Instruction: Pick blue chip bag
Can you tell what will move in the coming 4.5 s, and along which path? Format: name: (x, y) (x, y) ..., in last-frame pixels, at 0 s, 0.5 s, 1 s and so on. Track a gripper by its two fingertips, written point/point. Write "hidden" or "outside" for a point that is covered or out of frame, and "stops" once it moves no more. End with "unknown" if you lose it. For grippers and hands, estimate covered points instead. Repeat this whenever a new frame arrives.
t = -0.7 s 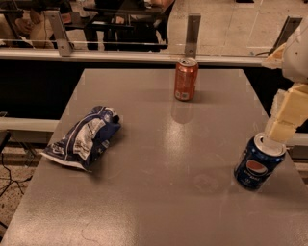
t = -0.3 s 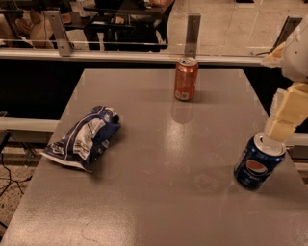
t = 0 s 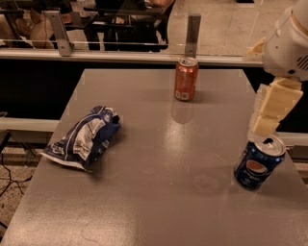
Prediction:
blue chip bag: (84, 139) (84, 139) (84, 139) (84, 139) (84, 139) (84, 139) (83, 143) (81, 138) (74, 128) (67, 120)
robot gripper: (257, 139)/(245, 58) (211, 130)/(195, 54) (172, 129)/(154, 59) (135, 133)/(116, 68) (118, 142)/(96, 82) (111, 148)/(85, 101) (103, 146)/(90, 128) (98, 138)/(88, 124) (93, 127)/(84, 114) (89, 118)/(80, 106)

